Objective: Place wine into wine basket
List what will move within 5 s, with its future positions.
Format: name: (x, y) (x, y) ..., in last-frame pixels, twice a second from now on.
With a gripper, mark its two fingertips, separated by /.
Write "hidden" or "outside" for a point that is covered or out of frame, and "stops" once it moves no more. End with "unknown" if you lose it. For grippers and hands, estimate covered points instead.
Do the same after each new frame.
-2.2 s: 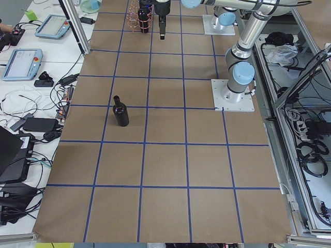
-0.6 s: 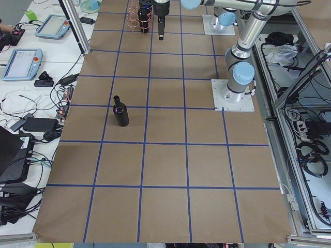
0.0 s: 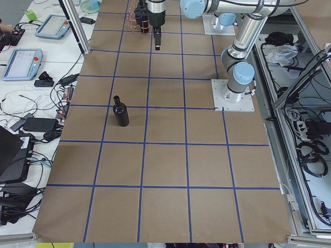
robot's left gripper: (154, 58)/(153, 46) (136, 76)/(138, 62) (120, 94)/(123, 80) (117, 104)/(120, 90) (118, 106)/(121, 95) (117, 108)/(119, 97) (117, 108)/(119, 99) (115, 107)/(117, 99) (115, 107)/(116, 100) (117, 107)/(118, 101) (117, 105)/(118, 100)

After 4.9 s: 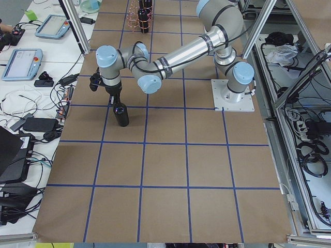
dark wine bottle: (121, 112) (121, 100) (126, 88) (139, 75) (152, 63) (162, 54) stops
robot's left gripper: (117, 106)/(118, 101) (117, 96)/(119, 92) (127, 68)/(127, 64) (143, 51)/(144, 47) (155, 44)/(156, 40) (160, 45)/(161, 42) (160, 45)/(160, 42) (159, 46)/(160, 40) (159, 43)/(161, 33) (150, 38)/(151, 28) (146, 44)/(146, 33)

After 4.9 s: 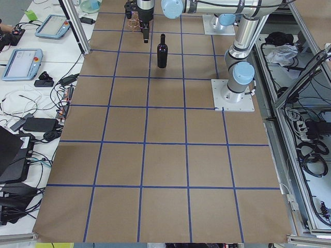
dark wine bottle: (162, 53) (162, 53) (162, 53) (162, 53) (162, 53) (162, 53) (162, 53) (162, 53) (162, 53) (162, 49) (161, 38)
robot's left gripper: (146, 43)/(146, 32) (147, 47)/(146, 36) (149, 50)/(148, 39) (151, 51)/(150, 40) (152, 51)/(151, 40) (152, 51)/(151, 39) stops
robot's right gripper: outside outside outside (160, 13)/(163, 6) (159, 26)/(162, 17) (156, 35)/(158, 26) (156, 41)/(157, 33) (159, 44)/(160, 35) (162, 44)/(163, 38) (162, 43)/(162, 40) (161, 40)/(161, 37)

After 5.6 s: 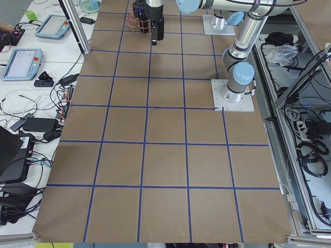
robot's left gripper: (154, 46)/(154, 35) (156, 39)/(157, 29) (157, 38)/(158, 28) (157, 38)/(158, 28) (156, 39)/(157, 29) (156, 44)/(156, 34) (154, 46)/(155, 36) stops
robot's right gripper: (159, 15)/(159, 12) outside outside outside outside outside outside outside outside outside outside

